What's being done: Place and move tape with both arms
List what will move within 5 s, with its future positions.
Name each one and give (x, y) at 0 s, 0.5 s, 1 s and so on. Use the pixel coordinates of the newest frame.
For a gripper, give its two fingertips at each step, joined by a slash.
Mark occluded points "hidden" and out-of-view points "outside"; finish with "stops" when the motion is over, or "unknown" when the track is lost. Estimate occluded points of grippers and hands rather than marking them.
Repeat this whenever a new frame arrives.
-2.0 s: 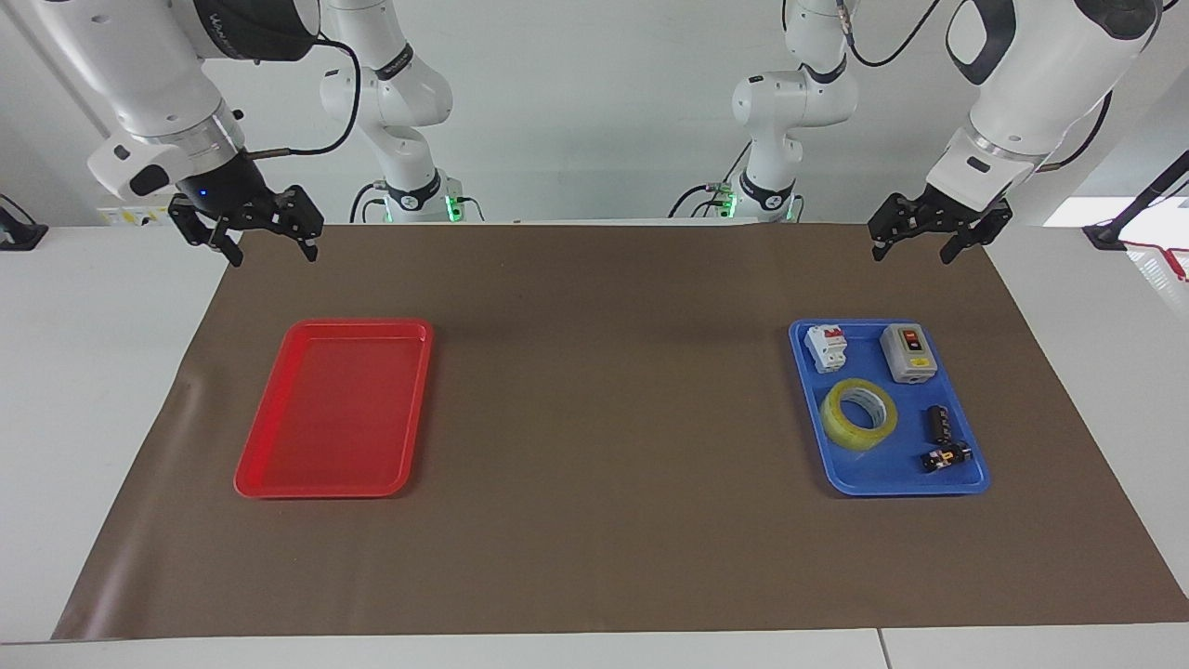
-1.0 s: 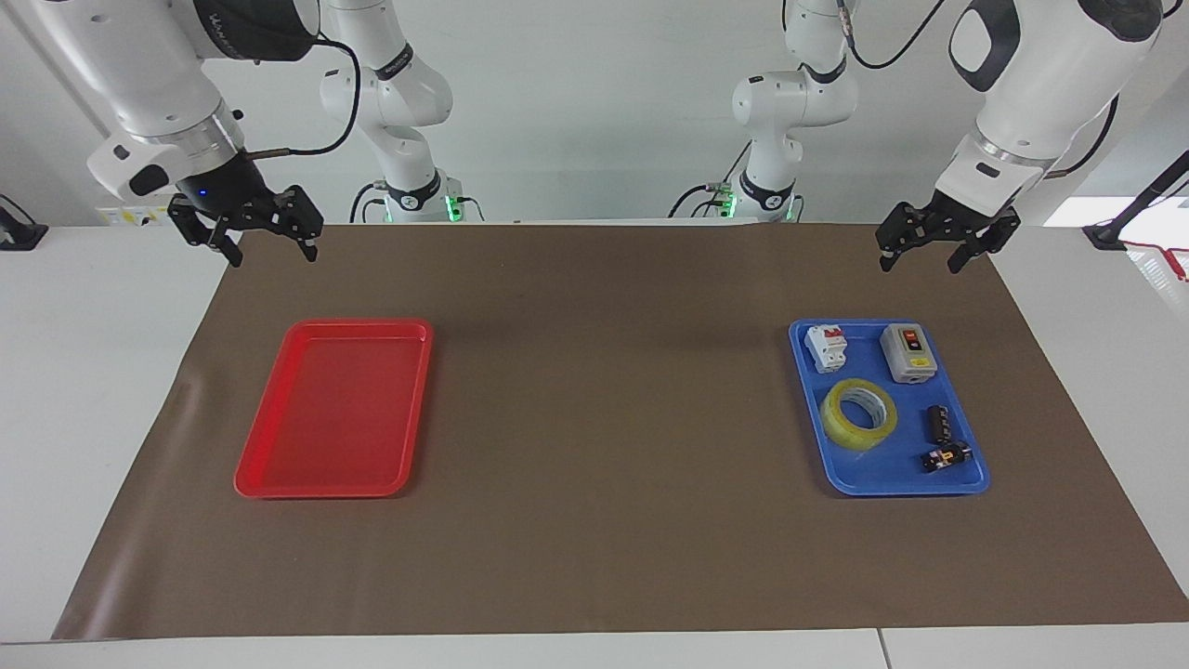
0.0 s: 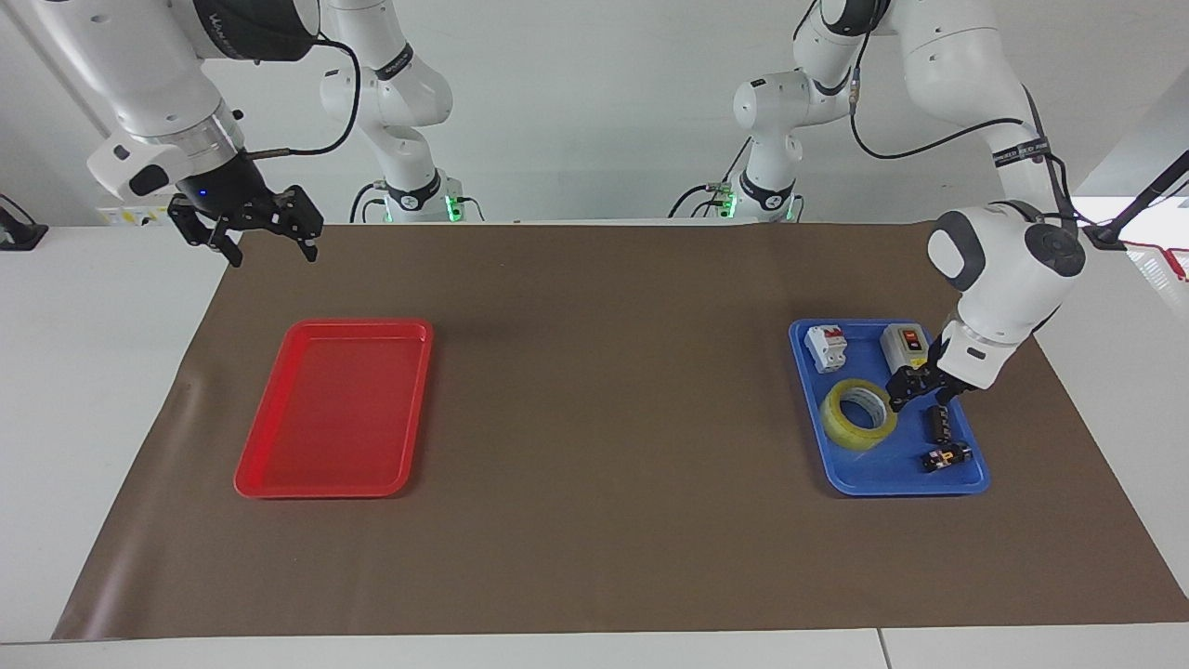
yellow tape roll: (858, 414) (858, 414) (859, 411) (827, 397) (679, 403) (613, 418) stops
robot's left gripper: (900, 408)/(943, 402) (871, 420)/(911, 412) (874, 418)/(894, 414) (866, 387)/(877, 385) (668, 375)/(679, 371) (632, 414)/(643, 410) (639, 419)/(674, 406) (817, 348)/(871, 333) (871, 255)/(931, 249) (873, 238)/(932, 236) (882, 239)/(941, 239)
robot's right gripper: (239, 261)/(309, 256) (239, 261)/(309, 256) (239, 261)/(309, 256) (239, 261)/(309, 256) (239, 261)/(309, 256) (239, 261)/(309, 256) (239, 261)/(309, 256) (261, 261)/(330, 257) (442, 339)/(504, 333) (541, 391)/(595, 386) (554, 430)/(605, 423)

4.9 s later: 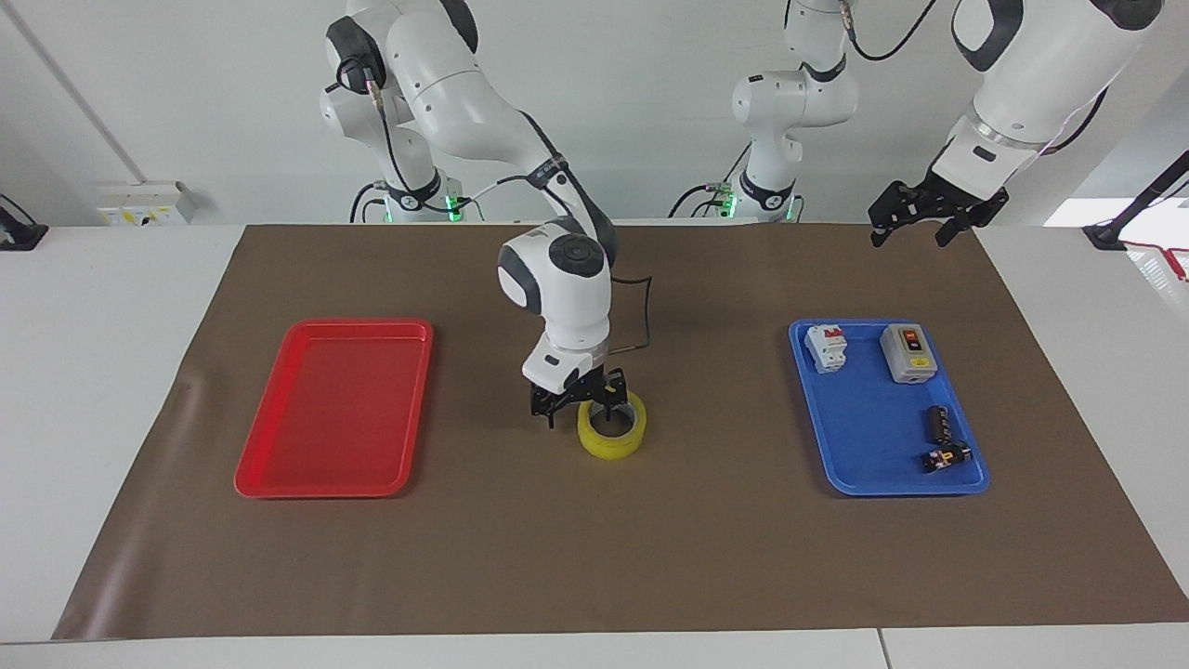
yellow tape roll: (611, 422) (610, 421) (579, 413) (450, 392) (342, 385) stops
robot's right gripper: (553, 426)/(604, 419) (571, 437)/(590, 433) (555, 426)/(567, 424) (412, 408)/(425, 405) (308, 406)/(321, 401) (310, 404)/(323, 399) (310, 406)/(322, 401) (282, 392)/(337, 379) (227, 276)/(300, 275) (223, 241)/(293, 247) (228, 224)/(297, 230)

